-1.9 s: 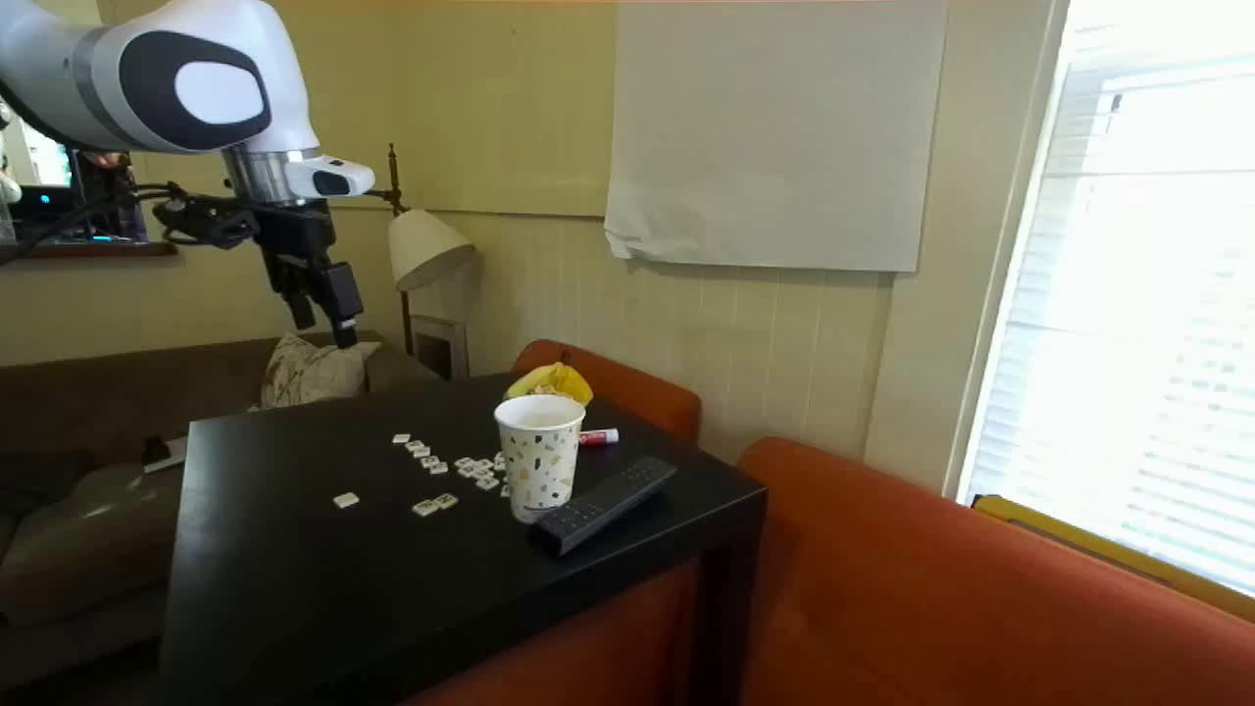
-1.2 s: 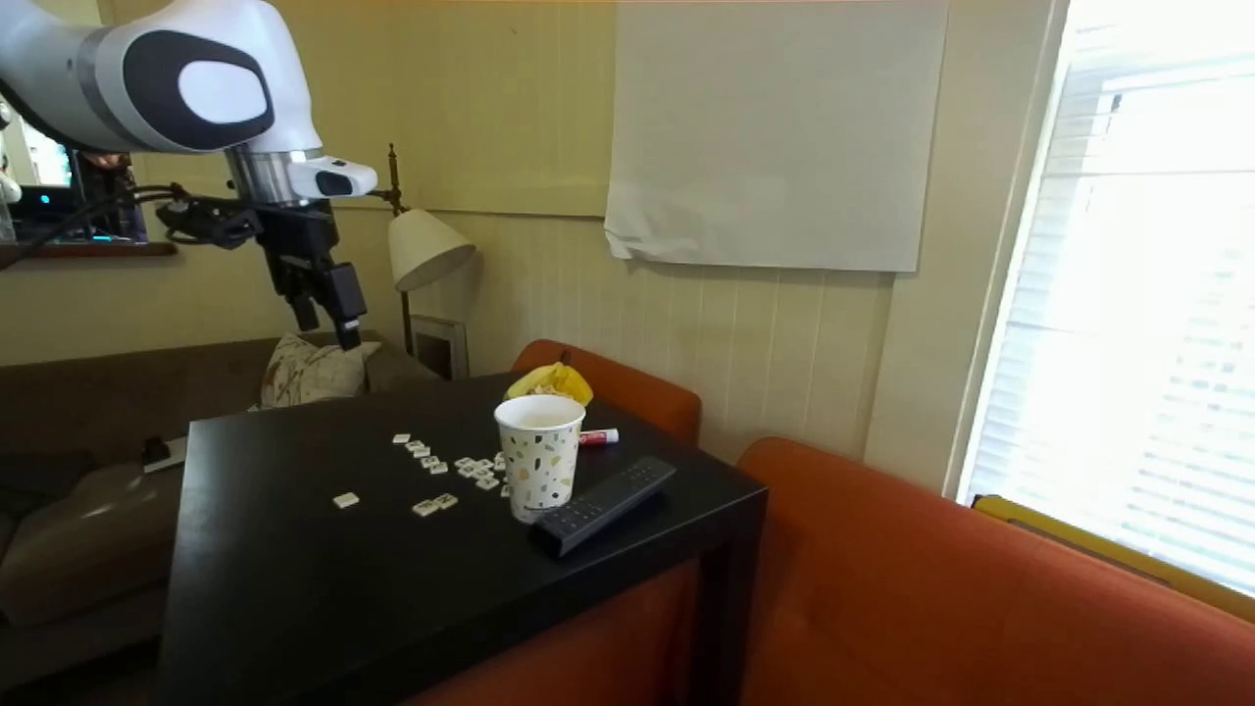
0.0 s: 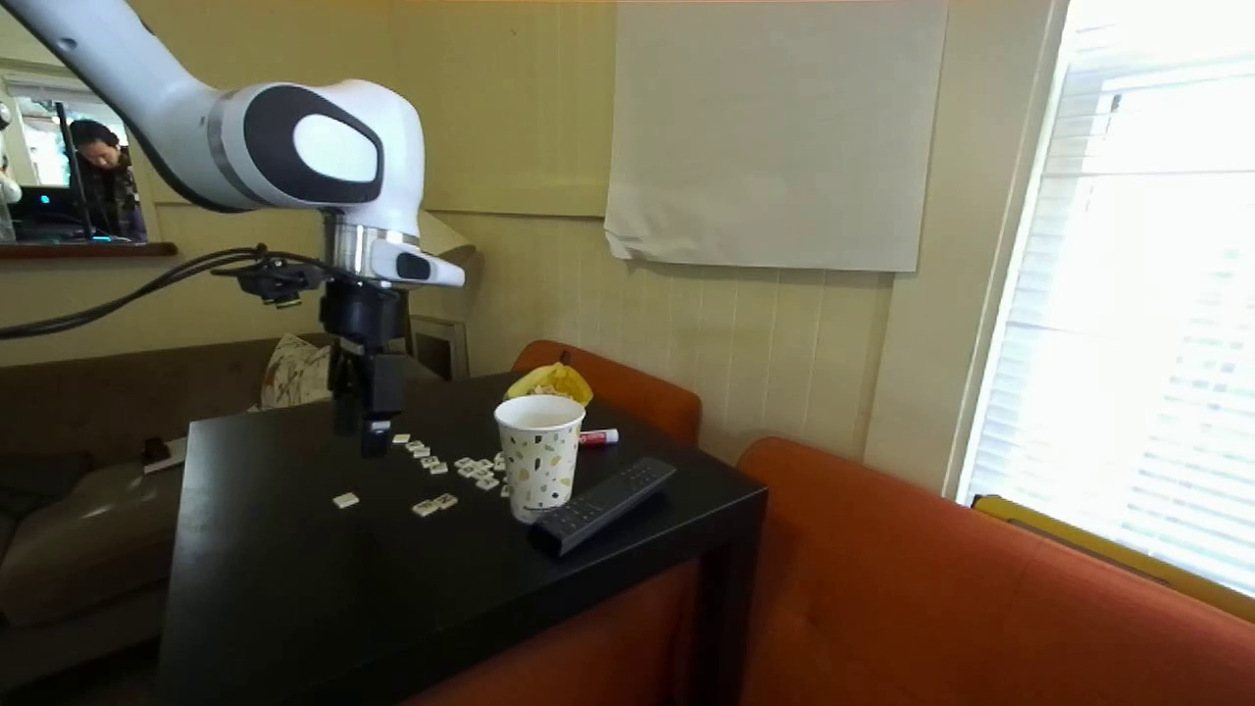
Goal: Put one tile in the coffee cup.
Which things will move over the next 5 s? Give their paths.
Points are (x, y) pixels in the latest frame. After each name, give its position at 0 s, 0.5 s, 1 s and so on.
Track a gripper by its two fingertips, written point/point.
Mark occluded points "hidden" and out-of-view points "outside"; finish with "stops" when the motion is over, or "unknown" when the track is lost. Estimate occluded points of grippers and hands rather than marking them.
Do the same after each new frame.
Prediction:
small white letter tile: (345, 500) (345, 500) hidden hidden hidden hidden (435, 362) (509, 344) (560, 337) (548, 363) (545, 377)
gripper: (374, 454)/(349, 435) (352, 498)/(334, 469) (353, 506)/(337, 476) (343, 507)/(335, 490) (339, 505)/(336, 497) (362, 465)/(359, 458) (424, 363)/(422, 356) (508, 340)/(505, 335) (551, 344)/(550, 342) (537, 371)/(539, 371) (533, 384)/(534, 383)

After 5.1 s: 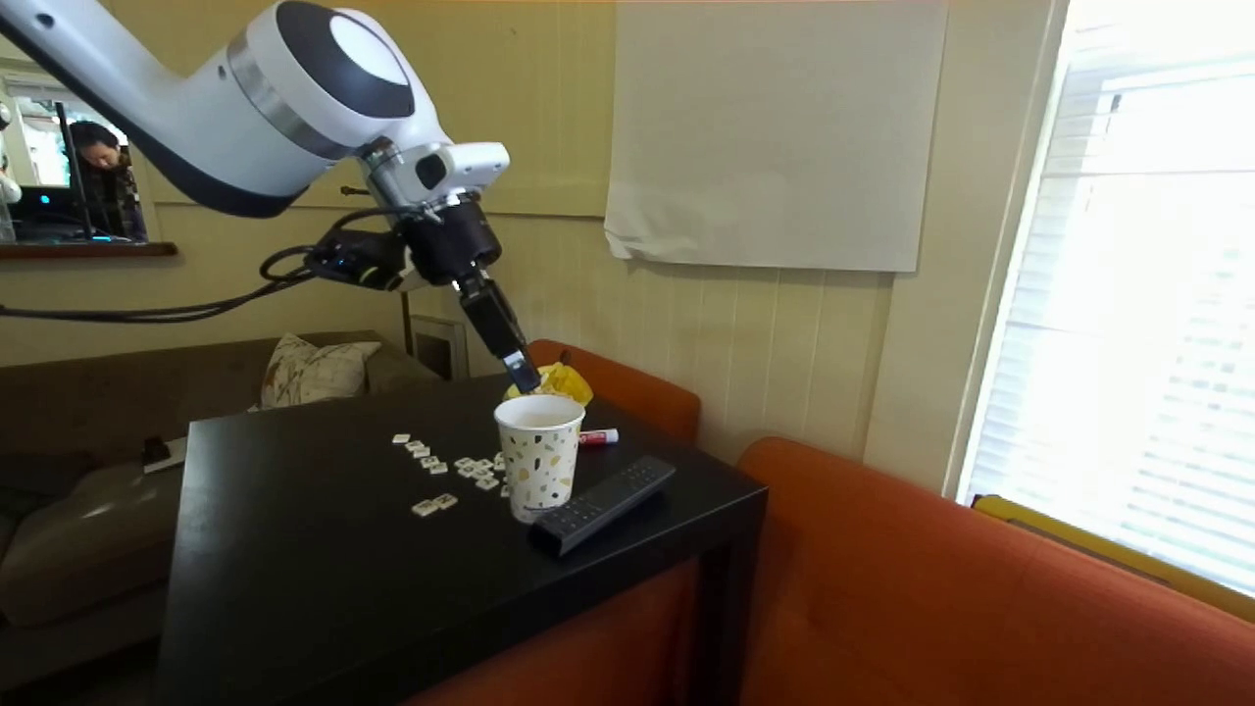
gripper: (533, 386)/(535, 384) (522, 368)/(524, 361) (474, 363)/(471, 349) (419, 392)/(407, 373) (423, 436)/(411, 412) (439, 467)/(430, 444) stops

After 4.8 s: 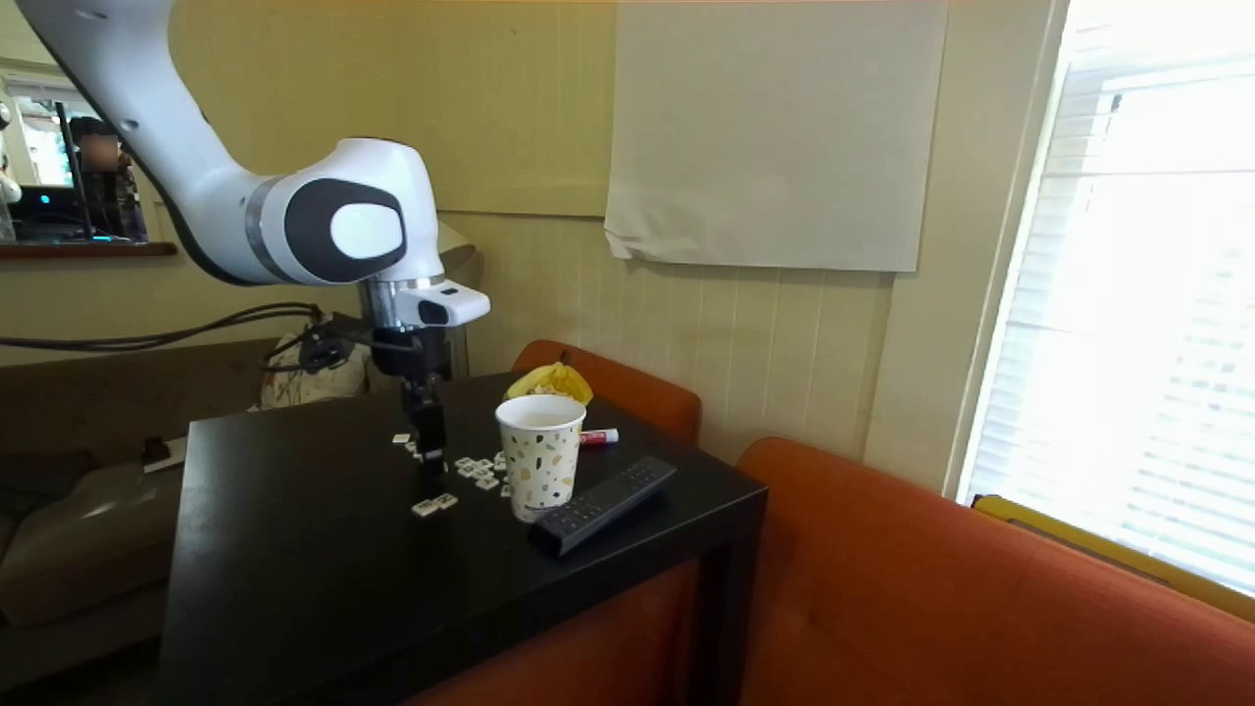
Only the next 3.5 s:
gripper: (435, 473)/(426, 452) (438, 470)/(431, 454) (441, 465)/(437, 458) (441, 461)/(441, 460) (426, 459)/(426, 458) (425, 448)/(424, 444) (434, 430)/(423, 412) (417, 389)/(405, 367)

